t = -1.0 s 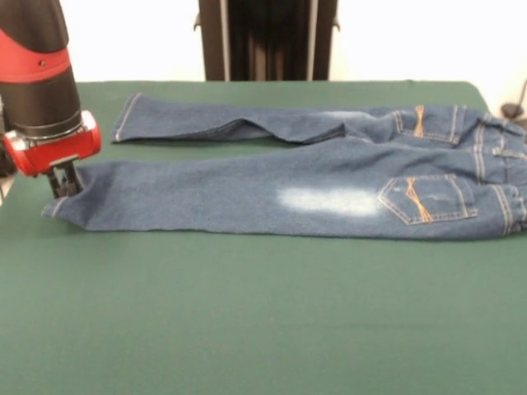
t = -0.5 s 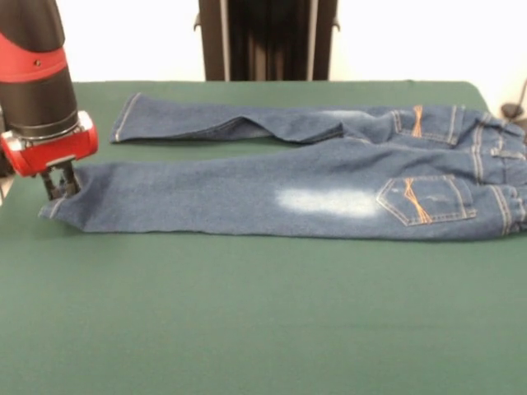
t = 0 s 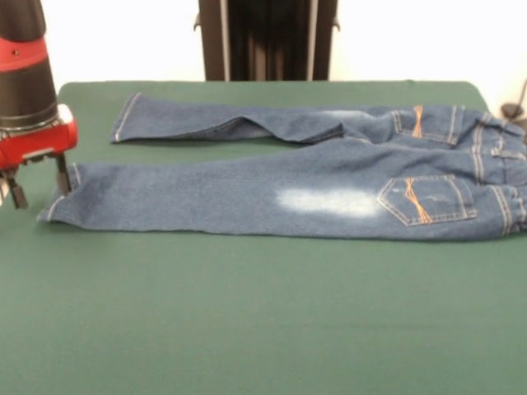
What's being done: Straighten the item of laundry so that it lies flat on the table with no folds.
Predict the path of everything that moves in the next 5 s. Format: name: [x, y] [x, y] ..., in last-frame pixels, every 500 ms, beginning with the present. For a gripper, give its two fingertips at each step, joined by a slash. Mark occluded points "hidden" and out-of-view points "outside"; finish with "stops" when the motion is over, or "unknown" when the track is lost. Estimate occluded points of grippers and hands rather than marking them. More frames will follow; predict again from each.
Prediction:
gripper: [55, 188]/[21, 197] outside outside [16, 120]/outside [61, 132]/[29, 132] [109, 144]/[78, 143] [116, 150]/[116, 150] [110, 169]/[110, 169] [121, 181]/[121, 181] [120, 180]/[120, 180] [113, 177]/[113, 177]

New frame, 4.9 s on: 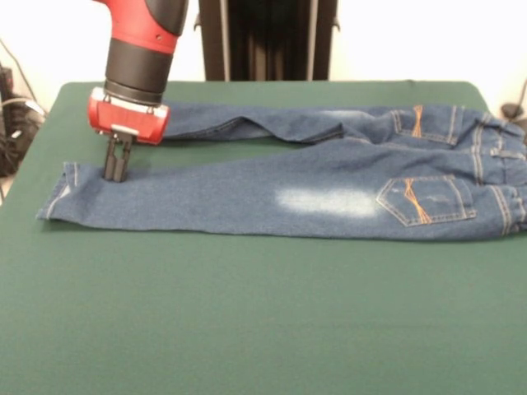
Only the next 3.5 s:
gripper: [116, 178]/[116, 178] [61, 154]/[61, 154] [64, 161]/[64, 161] [71, 152]/[71, 152] [61, 130]/[61, 130] [61, 126]/[61, 126] [105, 126]/[90, 120] [155, 111]/[133, 102]

